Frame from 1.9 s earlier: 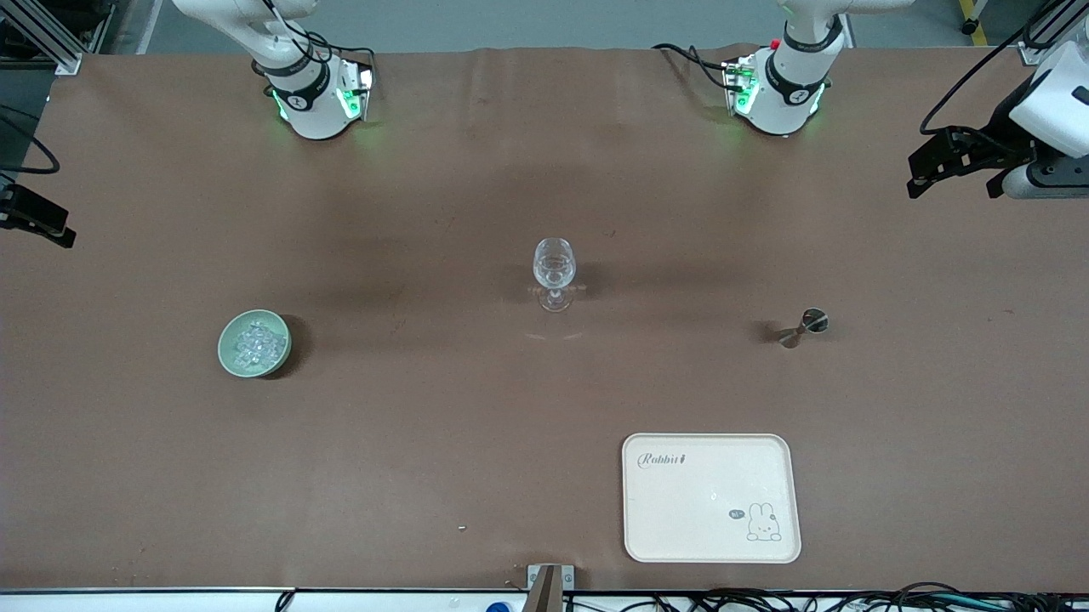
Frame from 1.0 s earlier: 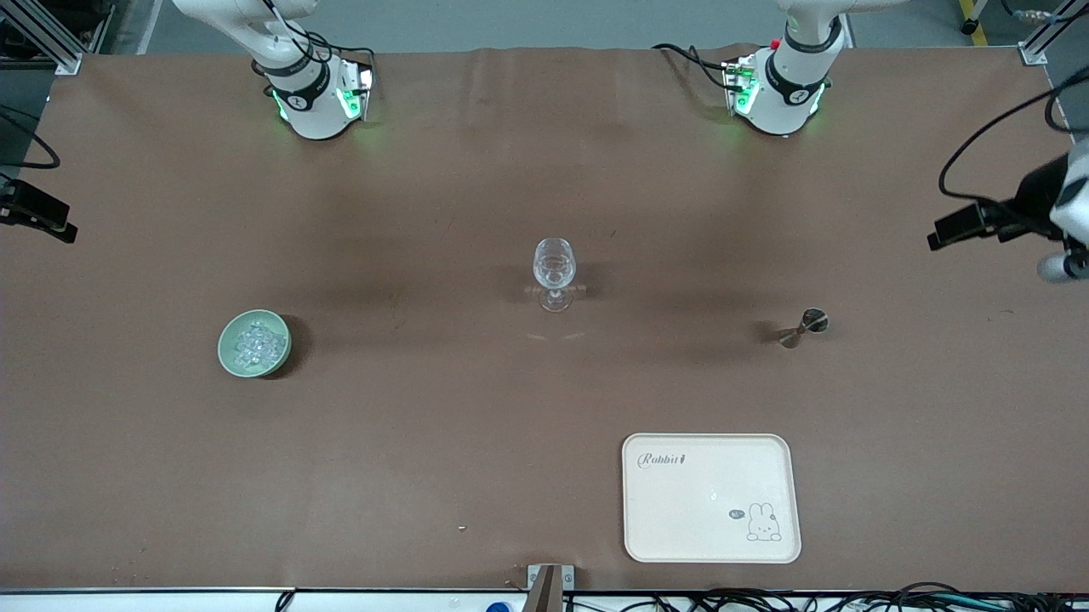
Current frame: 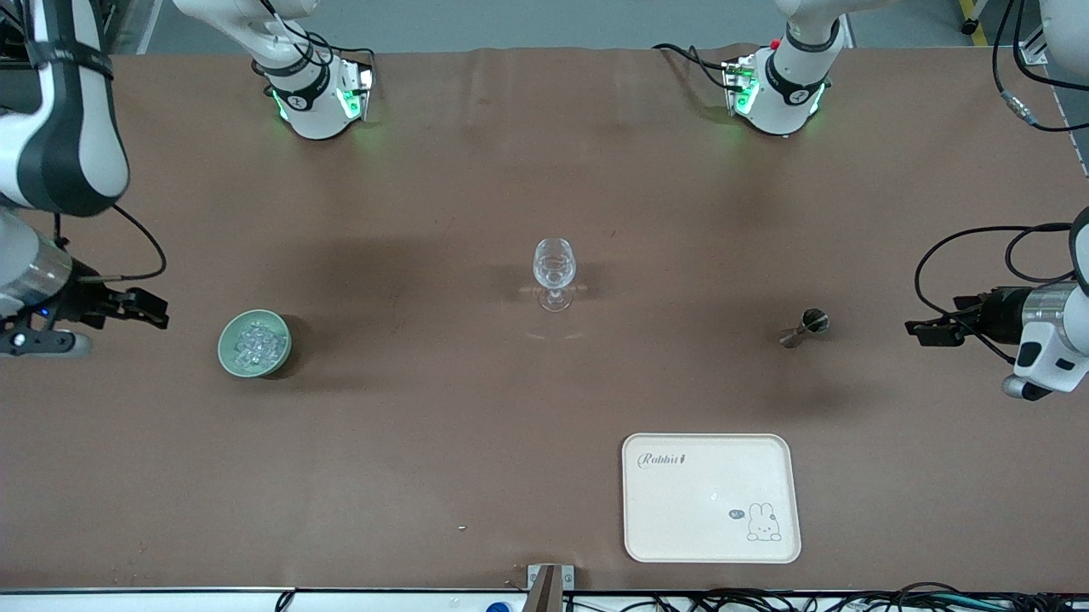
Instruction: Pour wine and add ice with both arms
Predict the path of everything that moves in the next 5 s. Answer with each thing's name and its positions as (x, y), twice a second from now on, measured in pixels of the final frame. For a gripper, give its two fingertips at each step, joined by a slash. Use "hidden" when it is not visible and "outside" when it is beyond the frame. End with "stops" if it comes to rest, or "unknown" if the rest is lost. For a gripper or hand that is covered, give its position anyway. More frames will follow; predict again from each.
clear ice cube: (262, 340) (262, 340) (262, 340) (262, 340) (262, 340) (262, 340) (262, 340) (261, 341) (233, 348) (146, 339) (91, 290)
robot's left gripper: (908, 327)/(952, 304) (891, 348)/(908, 307) (855, 355)/(856, 311) (828, 355)/(829, 312) (815, 355)/(815, 314) (801, 351)/(802, 315) (796, 347)/(797, 317) (793, 342)/(795, 317) (793, 339)/(794, 319) (791, 335)/(791, 325) (787, 338)/(788, 328)
robot's right gripper: (102, 322)/(161, 322) (151, 348)/(201, 349) (195, 356)/(239, 356) (215, 349)/(254, 348) (233, 341)/(268, 340) (236, 339)/(267, 339) (243, 338)/(264, 339) (249, 338)/(259, 338) (225, 345)/(236, 345) (139, 331)/(153, 331) (85, 276)/(101, 276)

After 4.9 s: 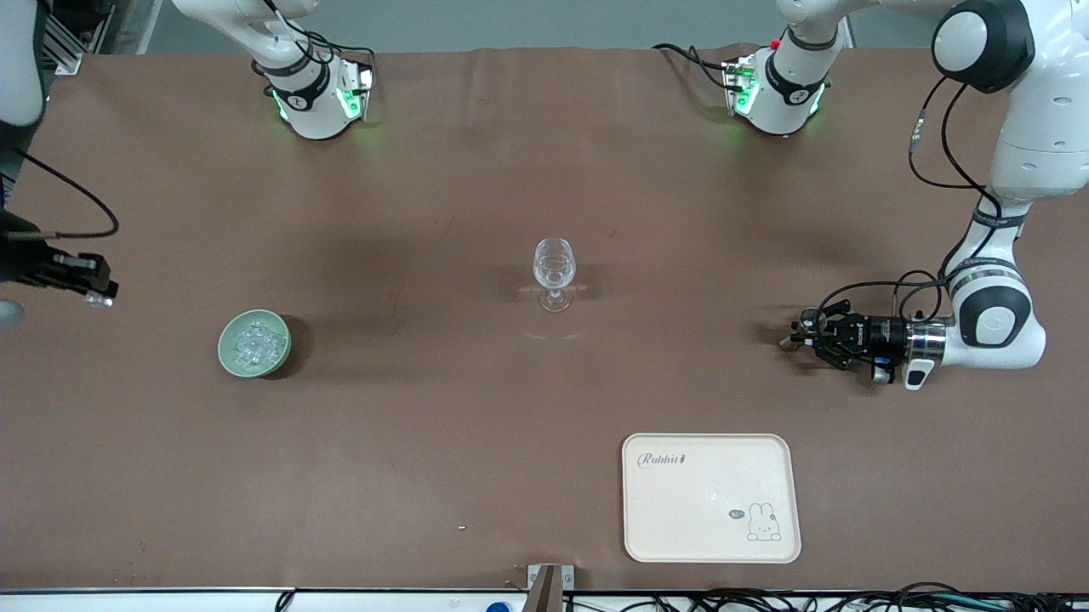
metal jigger: (798, 330) (789, 333) (752, 336) (711, 334) (674, 308) (634, 272) (598, 244) (575, 231) (568, 229) stops
clear ice cube: (99, 301) (66, 253) (69, 253) stops
robot's left gripper: (790, 337)/(791, 327) (779, 342)/(780, 332) (746, 350)/(747, 339) (699, 343)/(701, 331) (664, 318)/(666, 307) (625, 282)/(626, 271) (595, 252)/(596, 241) (575, 239)/(575, 227) (566, 229)/(565, 217) (562, 225)/(561, 214) (560, 221)/(557, 211)
robot's right gripper: (96, 289)/(111, 289) (66, 244)/(83, 245) (71, 245)/(88, 245) stops

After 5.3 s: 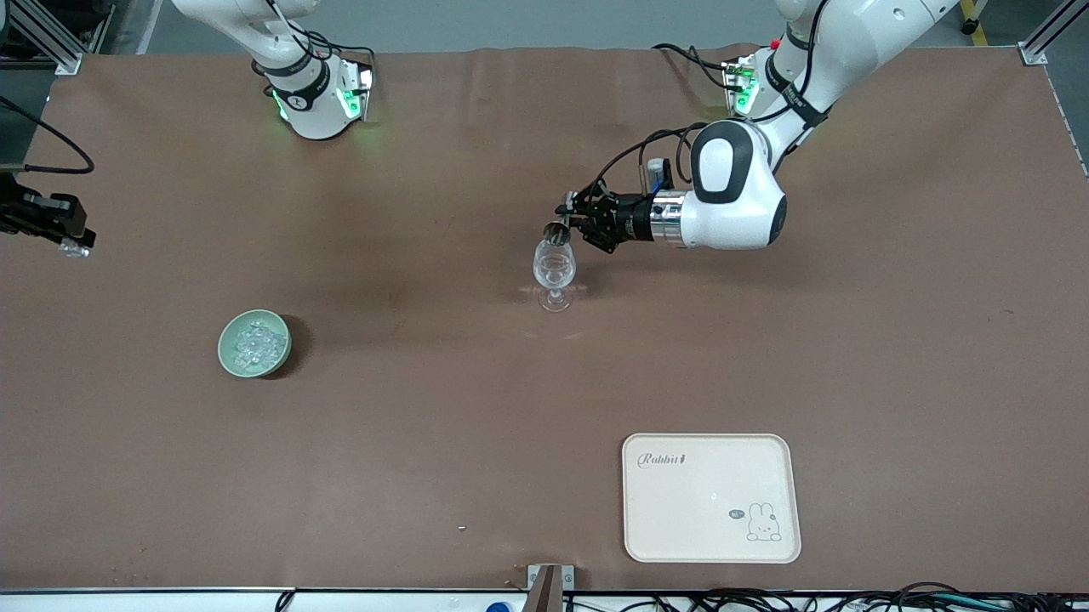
metal jigger: (560, 224) (561, 222) (561, 221) (561, 220) (560, 217) (612, 237) (704, 290) (775, 332) (819, 338) stops
clear ice cube: (75, 248) (75, 248) (75, 248) (75, 248) (75, 248) (75, 248) (109, 260) (246, 275) (406, 273) (463, 268) (520, 262)
robot's left gripper: (559, 220)/(556, 211) (559, 220)/(556, 211) (559, 220)/(555, 211) (557, 219)/(554, 210) (558, 214)/(557, 203) (608, 236)/(607, 224) (693, 300)/(692, 288) (766, 344)/(764, 333) (808, 352)/(805, 341) stops
robot's right gripper: (74, 240)/(90, 240) (74, 240)/(90, 240) (74, 240)/(90, 240) (74, 240)/(90, 240) (74, 240)/(90, 240) (73, 240)/(90, 240) (103, 251)/(120, 251) (246, 269)/(263, 267) (400, 266)/(414, 267) (492, 257)/(506, 257) (544, 241)/(557, 241)

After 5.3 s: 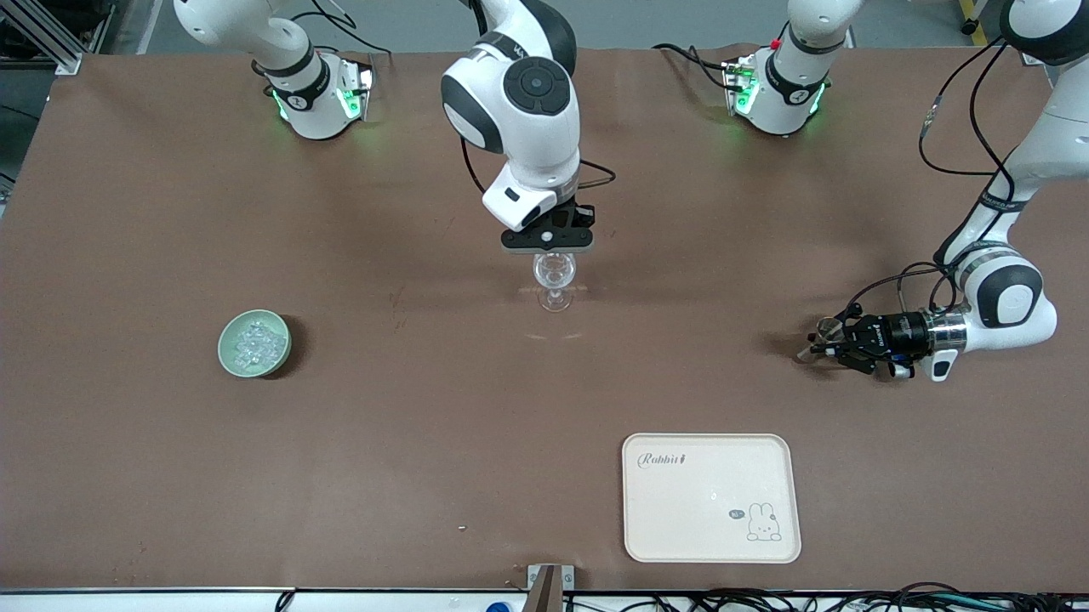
metal jigger: (820, 338) (815, 336) (816, 341) (813, 368) (806, 411) (800, 438) (787, 446) (774, 455) stops
robot's left gripper: (811, 349)/(809, 339) (803, 347)/(801, 337) (805, 348)/(804, 338) (797, 380)/(795, 368) (800, 421)/(797, 409) (787, 461)/(782, 449) (772, 467)/(768, 456) (764, 467)/(760, 456) (780, 481)/(767, 452) (839, 468)/(822, 418) (879, 437)/(873, 384)
robot's right gripper: (547, 244)/(559, 244) (551, 243)/(563, 243) (548, 247)/(560, 246) (538, 247)/(569, 246) (525, 247)/(576, 246) (471, 278)/(527, 284) (340, 301)/(401, 314) (169, 287)/(235, 301) (29, 226)/(105, 234) (18, 187)/(95, 196) (32, 187)/(107, 194)

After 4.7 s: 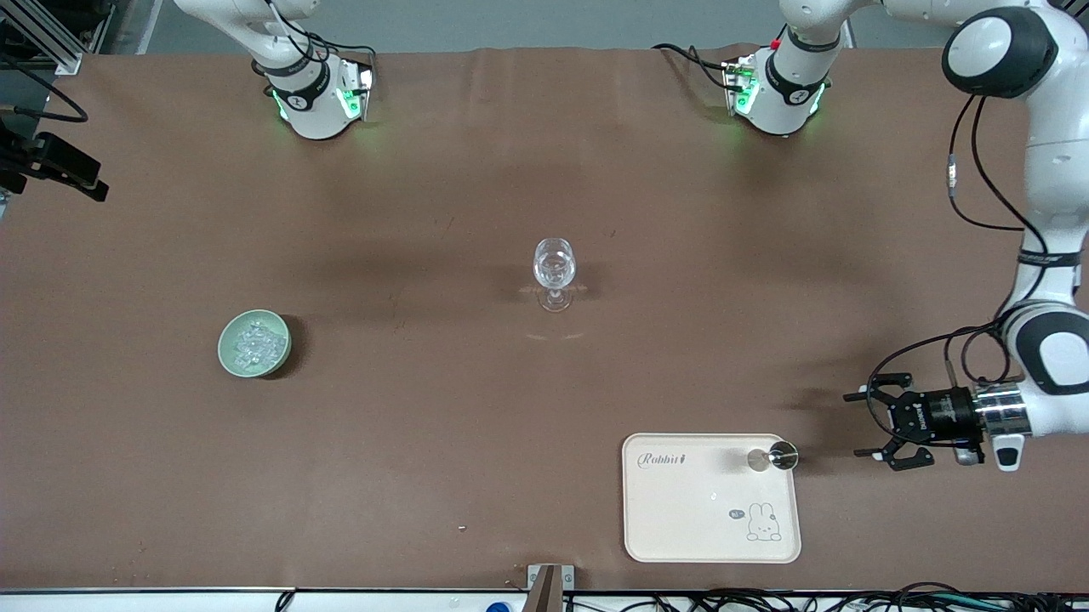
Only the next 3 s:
robot's left gripper: (856, 452)/(846, 401) (904, 413)/(906, 360) (905, 336)/(930, 290) (867, 258)/(922, 232) (887, 192)/(960, 183) (895, 170)/(968, 164) (908, 168)/(985, 164)

